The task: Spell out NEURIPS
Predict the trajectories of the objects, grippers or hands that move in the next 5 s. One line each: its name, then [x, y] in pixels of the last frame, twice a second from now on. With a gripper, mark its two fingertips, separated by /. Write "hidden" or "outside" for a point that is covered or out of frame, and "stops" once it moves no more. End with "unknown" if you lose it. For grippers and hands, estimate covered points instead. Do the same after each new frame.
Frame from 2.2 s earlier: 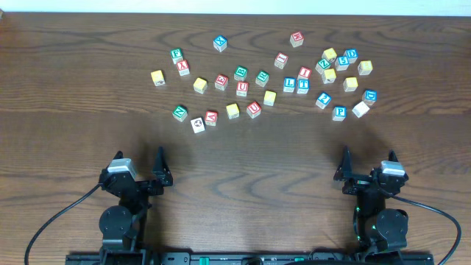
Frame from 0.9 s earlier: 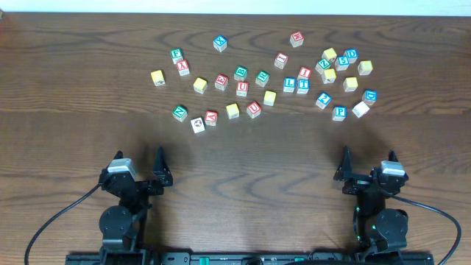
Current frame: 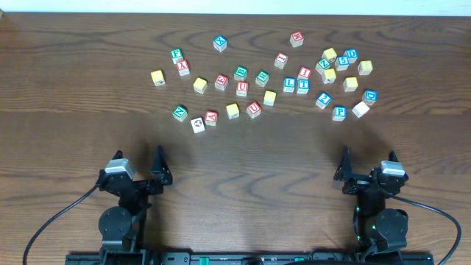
left gripper: [119, 150]/[160, 145] [99, 116]/[149, 111] [108, 103]/[161, 93] [127, 114]/[171, 93] [145, 125]/[179, 94] [152, 124]/[182, 94] [156, 123]/[185, 93] [160, 124]/[189, 94] [167, 125]/[193, 96] stops

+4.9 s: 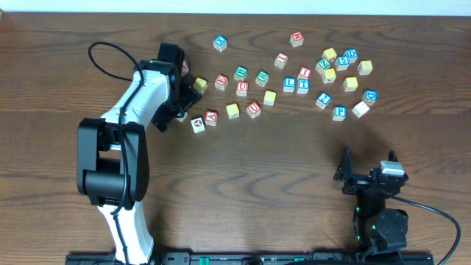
green N letter block: [180, 113] [180, 113] [180, 113] [180, 113] [180, 113] [180, 114] [167, 110] [176, 135] [185, 149] hidden hidden
left gripper: [167, 127]/[194, 99] [169, 127]/[194, 102] [174, 120]/[187, 107] [175, 118]/[185, 108] [175, 117]/[185, 109] [174, 117]/[185, 110] [160, 111]/[174, 107] [169, 135]/[183, 134] [180, 148]/[193, 148] [183, 144]/[196, 144] [188, 145]/[201, 145]

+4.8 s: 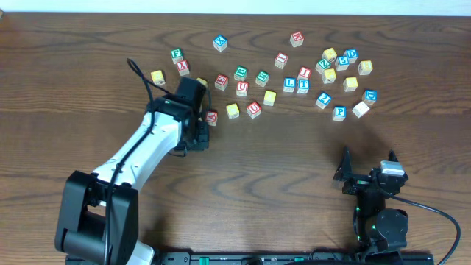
left gripper: [186, 145]/[199, 145] [191, 146]/[204, 146] [192, 148]/[205, 148] [192, 149]/[205, 149] [191, 150]/[205, 150] [186, 147]/[206, 147] [176, 142]/[209, 142] [166, 138]/[212, 138] [166, 139]/[212, 139] [167, 139]/[213, 139] [173, 137]/[216, 137]

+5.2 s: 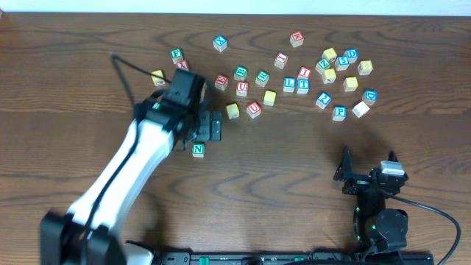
left gripper: [175, 136]/[217, 136] [203, 111]/[238, 101] [222, 108]/[253, 85] [221, 104]/[249, 77] [215, 100]/[239, 71] [216, 101]/[238, 73] [215, 101]/[236, 73] [212, 101]/[234, 72] stops

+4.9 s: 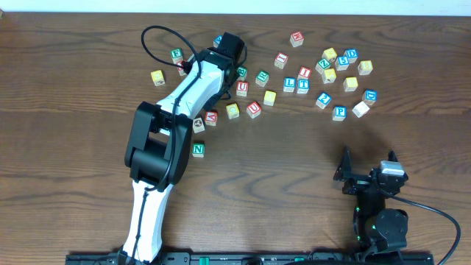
left gripper: [211, 99]/[233, 74] [210, 91]/[234, 80] [208, 82]/[235, 87] [207, 74]/[235, 93] [210, 71]/[232, 96] [210, 71]/[232, 96] [212, 70]/[233, 95] [212, 69]/[233, 94] [213, 71]/[231, 93] [215, 74]/[228, 91] [217, 77]/[225, 88]

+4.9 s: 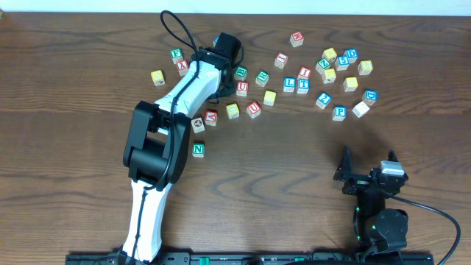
left gripper: [217, 77]/[225, 88] [217, 77]/[225, 88] [217, 77]/[225, 88] [214, 78]/[223, 88] [203, 83]/[215, 91] [200, 128]/[216, 130] [208, 168]/[224, 170] [220, 167]/[235, 168] [227, 161]/[240, 161] [219, 158]/[231, 158] [217, 161]/[230, 161]

